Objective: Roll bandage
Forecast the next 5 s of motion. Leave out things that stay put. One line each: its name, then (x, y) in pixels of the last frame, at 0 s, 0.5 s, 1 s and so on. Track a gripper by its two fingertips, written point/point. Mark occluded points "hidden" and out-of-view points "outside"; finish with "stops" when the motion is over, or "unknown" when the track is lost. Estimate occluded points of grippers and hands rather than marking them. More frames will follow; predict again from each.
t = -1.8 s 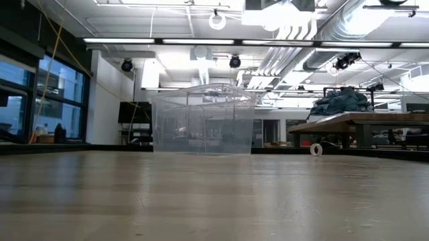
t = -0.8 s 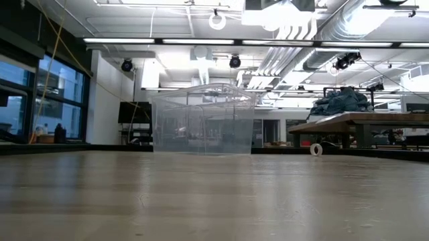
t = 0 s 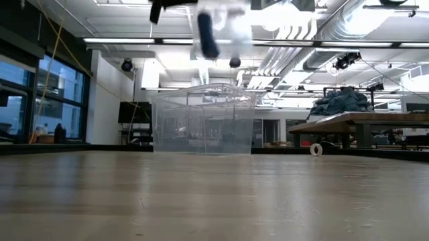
blue bandage roll in clear bag: (219, 28) (200, 107) (195, 124) (194, 124) (193, 125) (192, 123) stops
robot's left gripper: outside (190, 77)/(190, 77) (194, 73)/(200, 71) (203, 97)/(208, 96) (198, 114)/(198, 114) (189, 104)/(189, 104) (218, 56)/(218, 56) (180, 1)/(180, 1) (144, 33)/(144, 33) (141, 39)/(141, 39) (135, 62)/(135, 62)

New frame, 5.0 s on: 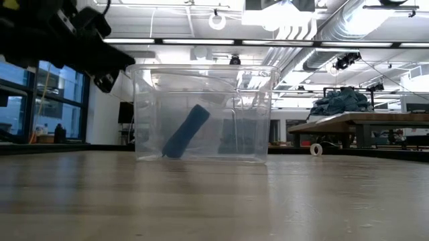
clear plastic bin: (202, 112) (204, 100) (178, 92) (151, 90) (145, 90) (146, 89) (149, 82) (168, 82) (251, 90) (259, 90) (265, 90)
blue bandage roll in clear bag: (192, 120) (195, 113) (174, 126) (147, 131) (141, 132) (141, 131) (139, 125) (147, 119) (245, 136) (254, 137) (262, 137)
robot's left gripper: (135, 62)/(135, 62) (127, 77)/(127, 77) (124, 89)/(124, 89) (124, 90)/(124, 90) (124, 90)/(124, 90) (139, 78)/(139, 78) (162, 37)/(162, 37) (193, 43)/(193, 43) (223, 35)/(223, 35) (209, 11)/(209, 11) (166, 87)/(166, 87)
robot's right gripper: outside outside outside outside outside outside outside outside outside (298, 22)/(298, 22) (319, 54)/(319, 54)

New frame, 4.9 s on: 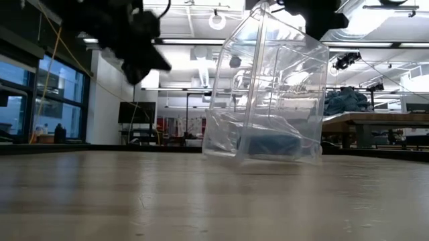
clear plastic bin: (265, 90) (265, 90) (265, 90) (264, 92) (254, 98) (244, 105) (240, 107) (246, 104) (255, 102) (263, 103) (265, 103)
blue bandage roll in clear bag: (261, 137) (262, 137) (263, 136) (263, 134) (256, 126) (249, 118) (247, 115) (258, 112) (271, 111) (277, 111) (279, 111)
robot's left gripper: (171, 67)/(171, 67) (180, 109)/(180, 109) (197, 143)/(197, 143) (228, 101)/(228, 101) (254, 50)/(254, 50) (245, 30)/(245, 30) (167, 105)/(167, 105) (172, 100)/(172, 100) (172, 91)/(172, 91) (183, 47)/(183, 47) (137, 32)/(137, 32)
robot's right gripper: (310, 50)/(310, 50) (310, 55)/(310, 55) (297, 42)/(297, 42) (304, 57)/(304, 57) (328, 91)/(328, 91) (338, 74)/(338, 74) (332, 61)/(332, 61) (325, 86)/(325, 86) (330, 89)/(330, 89) (355, 80)/(355, 80) (338, 56)/(338, 56)

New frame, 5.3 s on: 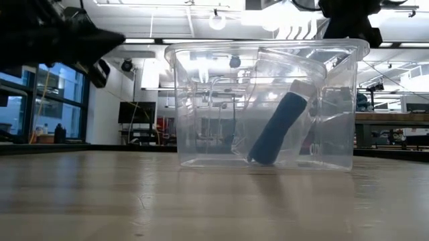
clear plastic bin: (265, 103) (265, 103) (265, 103) (265, 103) (261, 103) (251, 103) (244, 103) (239, 103) stops
blue bandage roll in clear bag: (279, 111) (279, 111) (279, 111) (279, 111) (275, 111) (266, 112) (259, 113) (253, 114) stops
robot's left gripper: (126, 38)/(126, 38) (119, 59)/(119, 59) (119, 61)/(119, 61) (119, 61)/(119, 61) (119, 61)/(119, 61) (119, 61)/(119, 61) (119, 61)/(119, 61) (119, 61)/(119, 61) (119, 64)/(119, 64) stops
robot's right gripper: (325, 47)/(325, 47) (307, 30)/(307, 30) (360, 46)/(360, 46) (370, 97)/(370, 97) (336, 97)/(336, 97) (304, 89)/(304, 89) (304, 68)/(304, 68) (317, 56)/(317, 56) (333, 99)/(333, 99) (342, 110)/(342, 110) (334, 62)/(334, 62)

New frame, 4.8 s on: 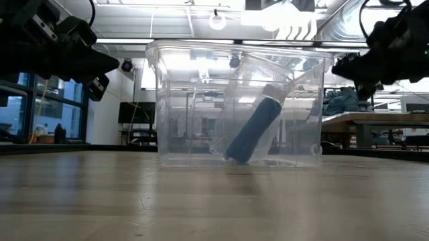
robot's left gripper: (118, 65)/(118, 65) (119, 66)/(119, 66) (118, 68)/(118, 68) (101, 53)/(101, 53) stops
robot's right gripper: (333, 73)/(333, 73) (334, 63)/(334, 63) stops

